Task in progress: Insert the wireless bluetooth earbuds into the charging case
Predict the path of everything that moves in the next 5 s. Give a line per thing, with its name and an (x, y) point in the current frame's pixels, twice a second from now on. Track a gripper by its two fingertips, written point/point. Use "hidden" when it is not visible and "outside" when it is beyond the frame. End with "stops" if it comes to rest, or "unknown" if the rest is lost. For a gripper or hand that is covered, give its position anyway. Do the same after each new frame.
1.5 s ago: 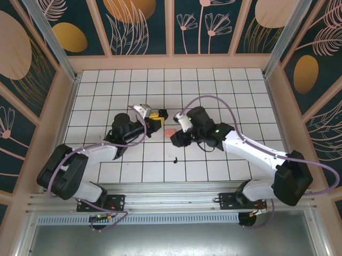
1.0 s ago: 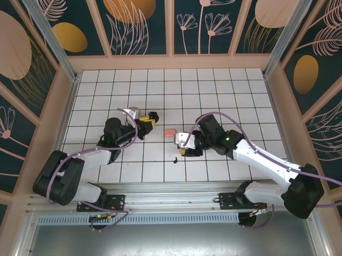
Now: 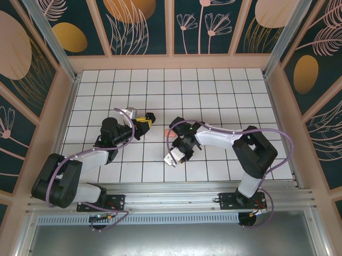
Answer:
black round charging case: (150, 118) (150, 119) (151, 119) (151, 119) (151, 119) (151, 119) (150, 122) (157, 121) (165, 121) stops
robot's left gripper: (148, 120)/(151, 121) (149, 120)/(151, 121) (149, 120)/(151, 122) (149, 121)/(151, 122) (149, 121)/(151, 122) (149, 121)/(151, 122) (148, 123)/(150, 125) (159, 124)/(160, 126) (163, 124)/(164, 127) stops
robot's right gripper: (178, 160)/(173, 156) (179, 164)/(174, 160) (173, 158)/(169, 154) (173, 158)/(169, 154) (172, 159)/(169, 155) (172, 159)/(170, 155) (169, 154)/(168, 152) (171, 132)/(171, 130) (168, 124)/(169, 122) (166, 121)/(166, 119) (165, 120)/(165, 117)

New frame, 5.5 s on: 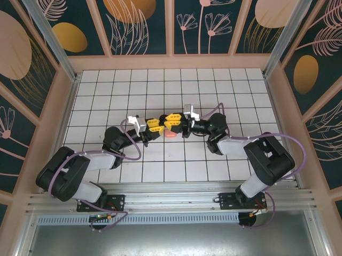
black round charging case: (163, 121) (163, 120) (163, 121) (163, 121) (164, 122) (164, 122) (164, 122) (165, 123) (165, 123) (165, 125) (166, 127)

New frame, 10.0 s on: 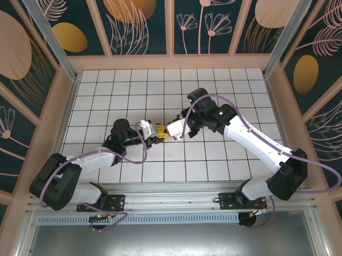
robot's right gripper: (174, 128)/(174, 126) (176, 128)/(175, 127) (176, 127)/(175, 125) (175, 128)/(174, 126) (175, 128)/(173, 127) (175, 128)/(173, 126) (172, 131)/(171, 129) (173, 129)/(172, 127) (175, 123)/(174, 120) (180, 125)/(180, 115) (175, 126)/(175, 114)

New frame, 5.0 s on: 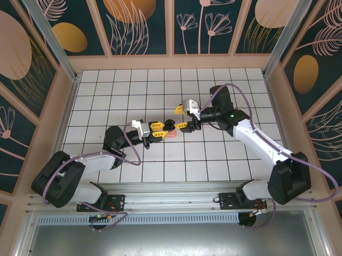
black round charging case: (169, 125) (169, 125) (169, 125) (169, 125) (168, 124) (169, 123) (170, 123) (172, 125) (175, 129) (178, 132) (176, 132)
pink case: (170, 133) (170, 133) (170, 133) (170, 133) (170, 133) (170, 133) (170, 133) (169, 131) (166, 129) (162, 126) (162, 125)
robot's left gripper: (166, 127)/(167, 131) (166, 127)/(167, 131) (167, 128)/(168, 132) (167, 127)/(168, 132) (165, 126)/(167, 130) (166, 127)/(167, 131) (166, 126)/(167, 130) (173, 120)/(174, 122) (177, 130)/(180, 130) (167, 121)/(179, 124) (99, 111)/(118, 106)
robot's right gripper: (175, 126)/(175, 114) (172, 131)/(170, 120) (172, 131)/(170, 120) (170, 128)/(169, 119) (168, 126)/(167, 118) (170, 128)/(169, 120) (173, 132)/(172, 123) (184, 121)/(188, 114) (196, 117)/(204, 115) (206, 115)/(219, 115) (227, 114)/(245, 117)

